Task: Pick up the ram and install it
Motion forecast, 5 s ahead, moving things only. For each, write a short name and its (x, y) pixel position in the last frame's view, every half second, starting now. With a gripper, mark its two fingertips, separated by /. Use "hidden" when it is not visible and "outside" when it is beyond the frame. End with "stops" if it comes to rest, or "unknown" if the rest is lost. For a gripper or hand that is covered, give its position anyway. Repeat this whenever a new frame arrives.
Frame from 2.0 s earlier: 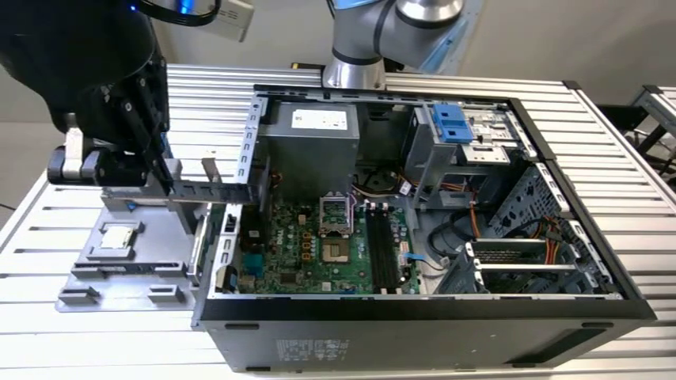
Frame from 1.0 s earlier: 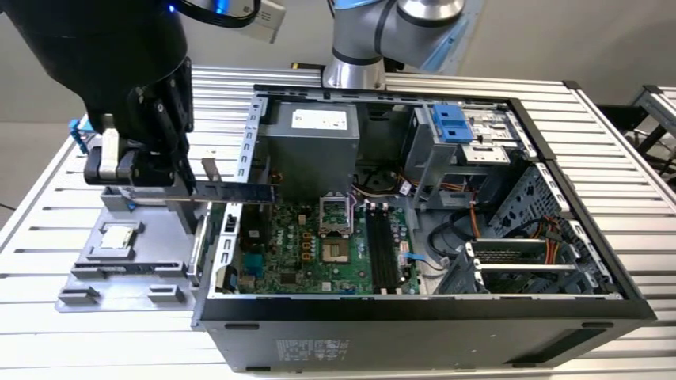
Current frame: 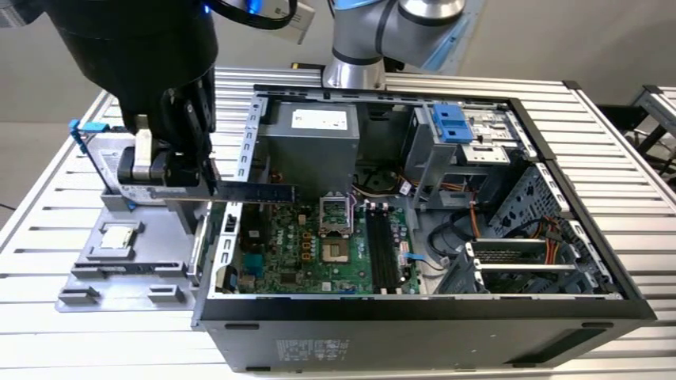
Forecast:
blue RAM stick: (224, 190) (233, 190) (243, 190) (257, 190) (270, 190) (284, 190) (298, 191) (311, 191) (325, 191) (339, 191) (352, 191)
gripper: (205, 186)/(205, 186) (215, 186)/(215, 186) (225, 187)/(225, 187) (240, 187)/(240, 187) (254, 187)/(254, 187) (269, 187)/(269, 187) (283, 187)/(283, 187) (298, 187)/(298, 187) (311, 187)/(311, 187) (324, 188)/(324, 188) (337, 188)/(337, 188)

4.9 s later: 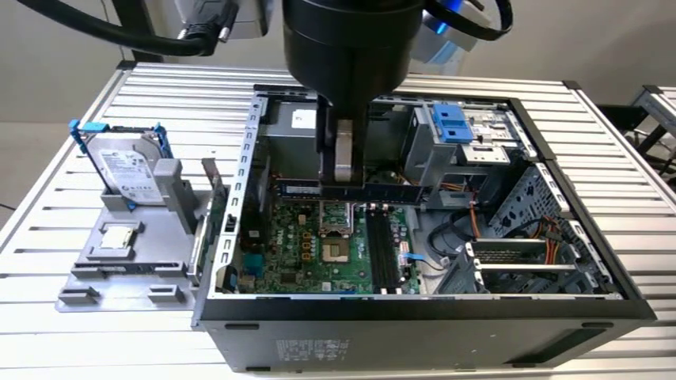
blue RAM stick: (349, 191) (363, 191) (374, 192) (382, 192) (391, 192) (400, 192) (407, 192) (414, 192) (420, 192) (427, 192) (442, 193)
gripper: (335, 188)/(335, 188) (347, 188)/(347, 188) (358, 188)/(358, 188) (368, 188)/(368, 188) (376, 188)/(376, 188) (384, 188)/(384, 188) (391, 188)/(391, 188) (392, 188)/(392, 188) (398, 188)/(398, 188) (410, 189)/(410, 189) (426, 189)/(426, 189)

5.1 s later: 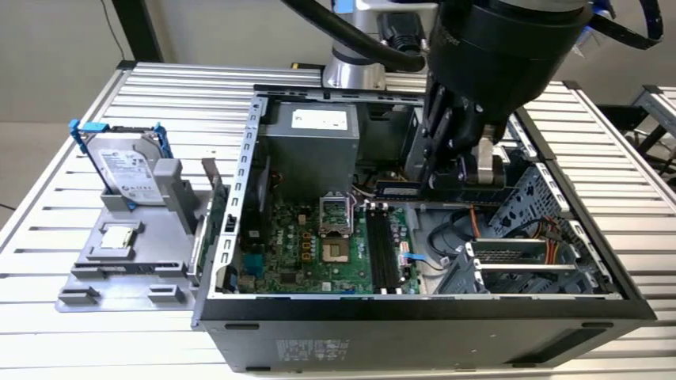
blue RAM stick: (445, 193) (449, 193) (451, 191) (449, 186) (448, 181) (446, 176) (443, 169) (440, 159) (436, 149) (433, 139) (431, 132)
gripper: (428, 189)/(428, 189) (434, 189)/(434, 189) (434, 189)/(434, 189) (433, 185)/(433, 185) (431, 181)/(431, 181) (429, 175)/(429, 175) (426, 163)/(426, 163) (422, 151)/(422, 151) (419, 141)/(419, 141) (416, 134)/(416, 134) (414, 128)/(414, 128)

